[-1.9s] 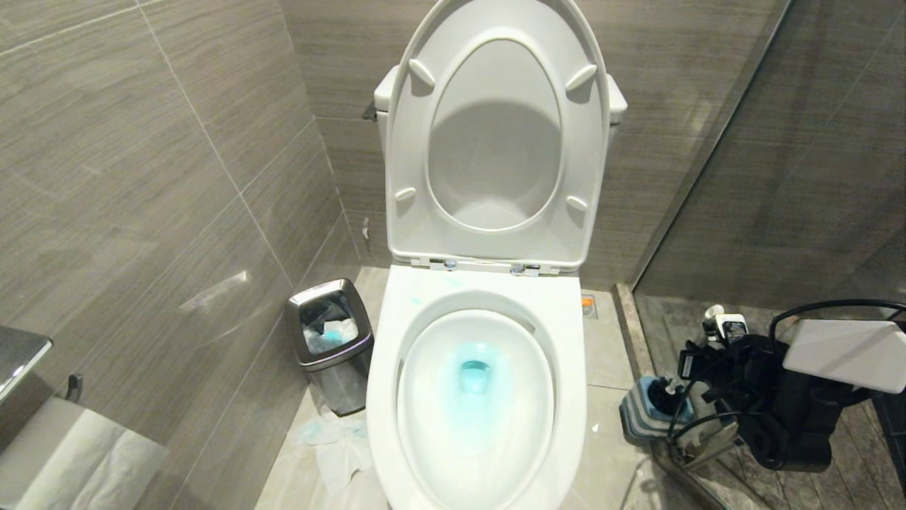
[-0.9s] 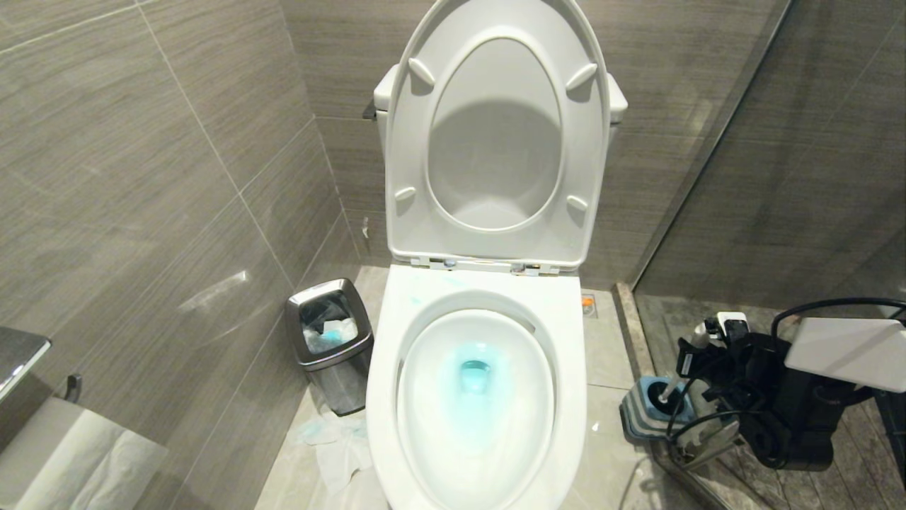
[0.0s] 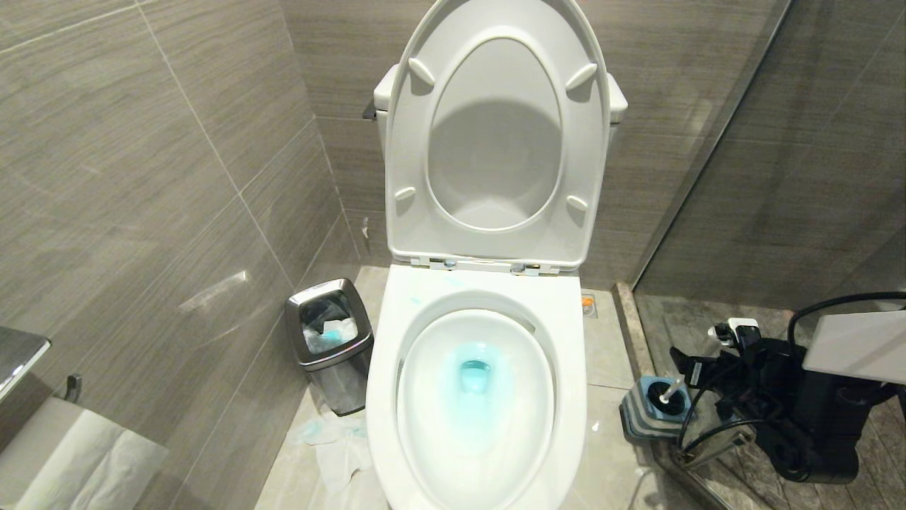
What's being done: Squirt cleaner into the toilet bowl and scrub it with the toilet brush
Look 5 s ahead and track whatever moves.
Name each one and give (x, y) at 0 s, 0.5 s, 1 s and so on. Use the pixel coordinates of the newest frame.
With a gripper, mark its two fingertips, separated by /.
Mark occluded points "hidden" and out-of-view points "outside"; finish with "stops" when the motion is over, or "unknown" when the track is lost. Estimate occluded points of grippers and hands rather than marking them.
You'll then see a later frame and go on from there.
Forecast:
robot's right gripper: (674, 349)/(722, 353) (686, 352)/(740, 360) (716, 347)/(753, 352) (759, 341)/(761, 341) (812, 300)/(813, 300) outside outside outside outside outside outside

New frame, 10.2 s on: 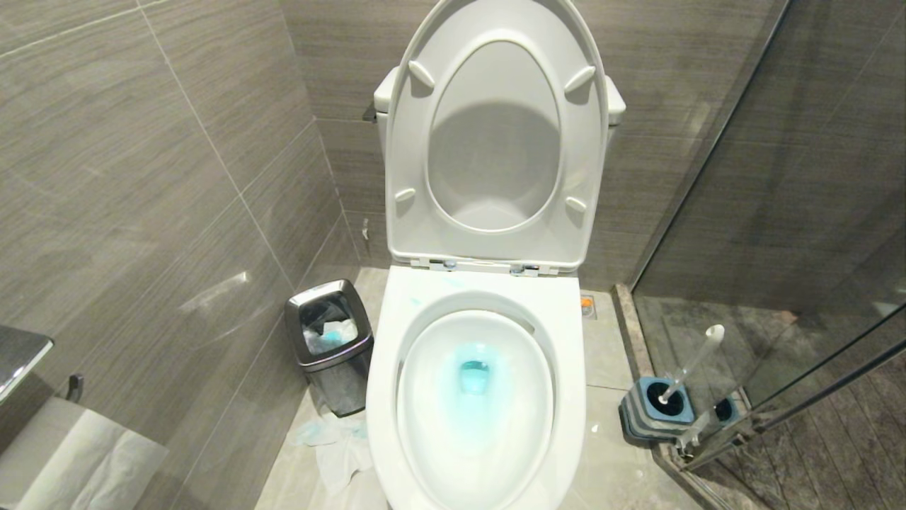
toilet brush with white handle: (684, 374) (684, 374) (684, 374) (684, 374) (684, 374) (684, 374) (688, 367) (706, 350) (726, 336) stops

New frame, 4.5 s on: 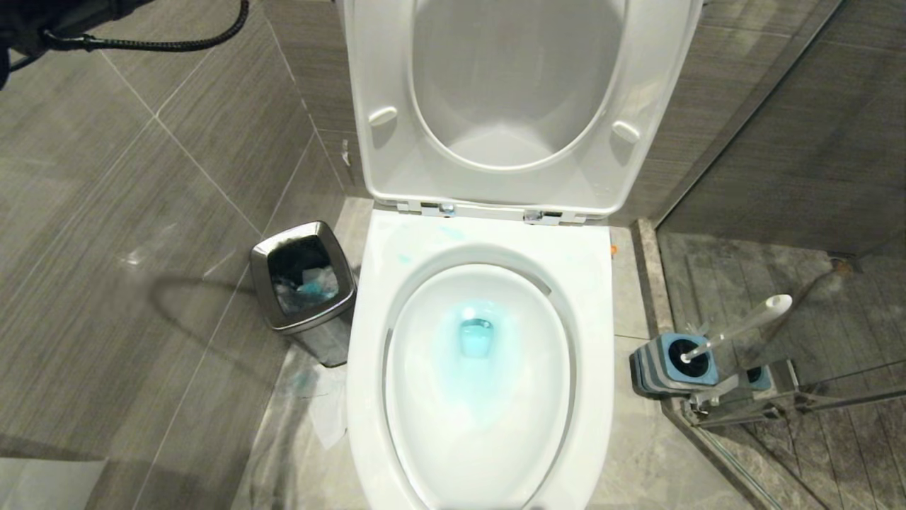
toilet brush with white handle: (728, 334) (729, 333) (736, 330) (745, 325) (747, 324) (747, 324) (749, 324) (763, 319) stops

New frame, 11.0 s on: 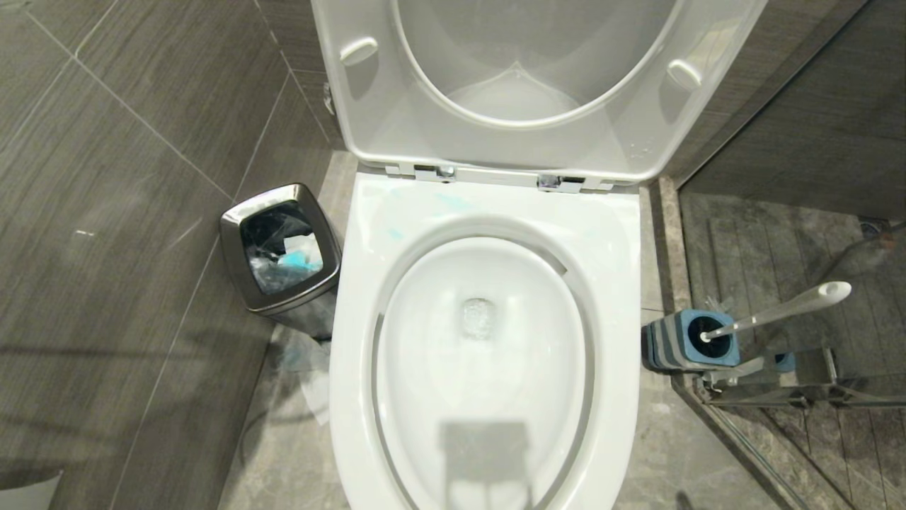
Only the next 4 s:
toilet brush with white handle: (766, 317) (763, 319) (746, 326) (724, 337) (711, 346) stops
white tissue: hidden hidden hidden hidden hidden hidden (238, 6) (289, 48) (313, 72)
robot's left gripper: outside outside outside outside outside outside outside (301, 42)/(302, 42) (319, 65)/(320, 65)

